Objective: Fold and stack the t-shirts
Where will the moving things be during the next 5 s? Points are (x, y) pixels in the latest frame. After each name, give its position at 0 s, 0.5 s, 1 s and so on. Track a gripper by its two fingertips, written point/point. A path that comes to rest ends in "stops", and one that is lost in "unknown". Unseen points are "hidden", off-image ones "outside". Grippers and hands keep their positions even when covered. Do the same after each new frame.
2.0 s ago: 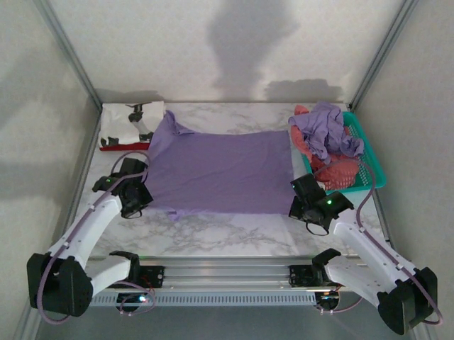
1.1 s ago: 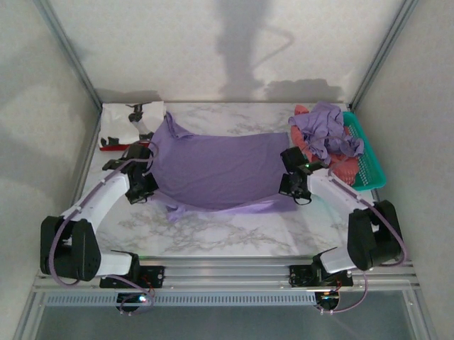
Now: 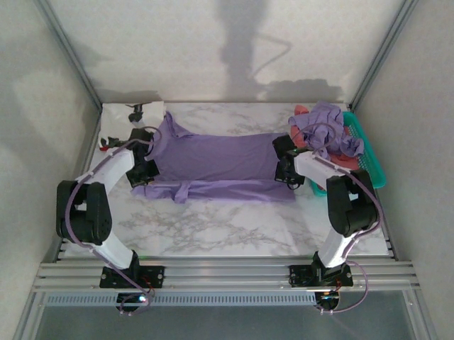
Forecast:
robot's left gripper: (148, 181)/(148, 181) (146, 177)/(151, 175) (138, 172)/(150, 166) (142, 188)/(151, 184) (146, 192)/(152, 189) (145, 191)/(150, 189) (149, 192)/(149, 191) (148, 186)/(148, 186) (147, 185)/(147, 185) (147, 185)/(147, 185) (146, 179)/(146, 179)
robot's right gripper: (290, 179)/(290, 179) (288, 172)/(294, 173) (272, 167)/(284, 168) (235, 184)/(246, 185) (211, 181)/(221, 183) (194, 181)/(205, 184) (185, 186)/(196, 190) (182, 186)/(191, 190) (177, 187)/(186, 190) (180, 188)/(187, 191) (183, 185)/(183, 185)

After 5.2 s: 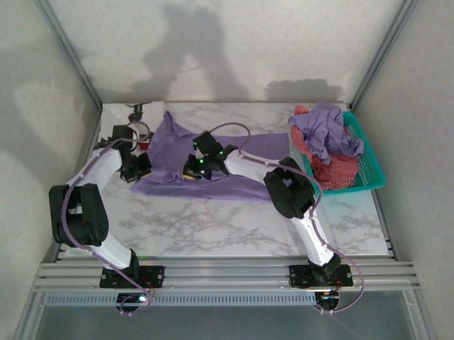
purple t-shirt: (214, 166) (214, 166) (214, 166) (214, 166) (214, 166) (214, 166) (214, 166) (215, 168) (217, 173) (217, 174) (217, 180)
robot's left gripper: (147, 173)/(147, 173) (152, 160)/(160, 153) (148, 154)/(152, 149) (165, 171)/(165, 171) (171, 148)/(171, 148) (169, 145)/(169, 145) (161, 185)/(161, 185) (156, 194)/(156, 194) (155, 184)/(155, 184) (167, 179)/(167, 179) (162, 189)/(162, 189)
robot's right gripper: (185, 175)/(185, 175) (186, 152)/(194, 155) (205, 151)/(214, 153) (219, 166)/(228, 168) (224, 163)/(233, 166) (239, 178)/(245, 180) (246, 192)/(248, 192) (248, 198)/(249, 198) (251, 207)/(252, 207) stops

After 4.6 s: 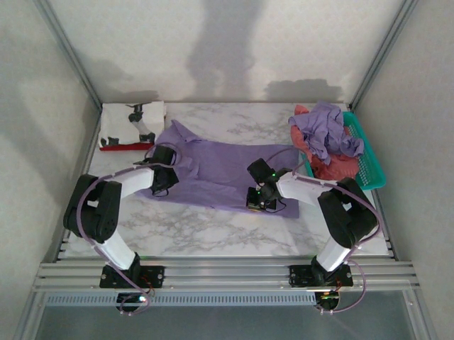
purple t-shirt: (217, 174) (217, 181) (216, 186) (215, 188) (215, 193) (214, 200) stops
robot's left gripper: (167, 183)/(167, 183) (160, 193)/(160, 193) (155, 193)/(155, 193) (164, 192)/(164, 192) (160, 201)/(160, 201) (161, 210)/(161, 210) (157, 165)/(166, 160) (159, 152)/(168, 148) (161, 155)/(169, 151) (164, 153)/(172, 149) (167, 150)/(168, 150)
robot's right gripper: (252, 208)/(253, 208) (254, 211)/(254, 211) (252, 211)/(253, 211) (248, 205)/(249, 205) (249, 218)/(249, 218) (253, 226)/(258, 227) (255, 201)/(265, 203) (253, 195)/(263, 197) (255, 195)/(264, 198) stops

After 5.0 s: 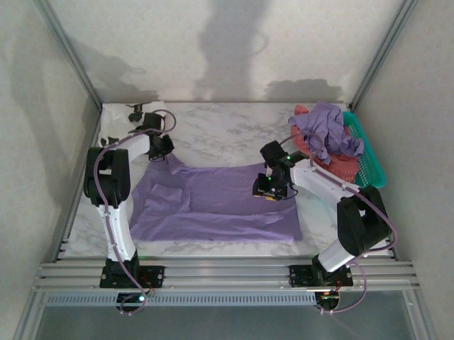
robot's left gripper: (167, 150)/(168, 150) (166, 152)/(166, 152) (166, 151)/(166, 151) (166, 152)/(166, 152) (165, 152)/(165, 152) (164, 150)/(164, 150) (158, 146)/(158, 146) (154, 146)/(154, 146) (152, 166)/(152, 166) (153, 174)/(153, 174) (150, 178)/(150, 178)
robot's right gripper: (257, 195)/(266, 197) (271, 171)/(282, 173) (282, 158)/(291, 160) (282, 160)/(290, 162) (281, 160)/(287, 161) (283, 161)/(284, 161) (284, 158)/(284, 158) (291, 168)/(291, 168) (288, 191)/(293, 192) (283, 191)/(295, 193) (266, 190)/(278, 193)

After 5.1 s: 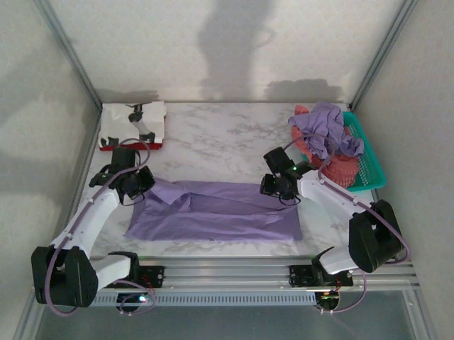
robot's left gripper: (150, 182)/(150, 182) (138, 197)/(149, 188) (161, 201)/(174, 193) (134, 200)/(144, 188) (139, 200)/(147, 189) (146, 189)/(153, 178) (146, 188)/(150, 181) (141, 191)/(146, 184) (140, 192)/(146, 184) (140, 192)/(146, 185) (133, 190)/(141, 183)
robot's right gripper: (266, 190)/(277, 193) (264, 186)/(275, 188) (257, 188)/(268, 191) (196, 193)/(204, 196) (175, 197)/(183, 200) (178, 193)/(187, 196) (179, 193)/(186, 196) (177, 198)/(183, 200) (173, 203)/(179, 205) (175, 205)/(177, 206) (179, 196)/(179, 196)

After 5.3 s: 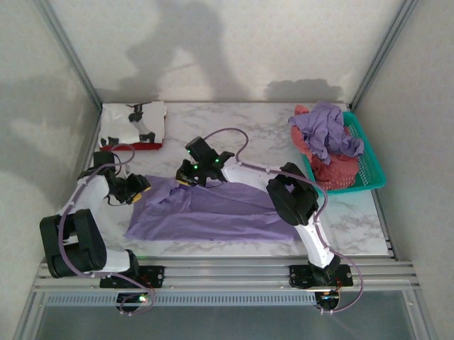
robot's left gripper: (141, 195)/(148, 188) (148, 198)/(154, 192) (152, 204)/(158, 198) (155, 194)/(157, 192) (156, 190)/(156, 190) (153, 188)/(153, 188) (145, 187)/(145, 187) (144, 202)/(147, 199) (145, 195)/(146, 194) (151, 209)/(151, 209) (149, 197)/(151, 196)
robot's right gripper: (178, 180)/(180, 181) (181, 178)/(186, 181) (184, 185)/(190, 188) (182, 185)/(188, 188) (178, 188)/(185, 192) (181, 190)/(181, 190) (184, 202)/(184, 202) (183, 212)/(187, 213) (187, 204)/(193, 206) (183, 204)/(183, 204) (184, 210)/(184, 210)

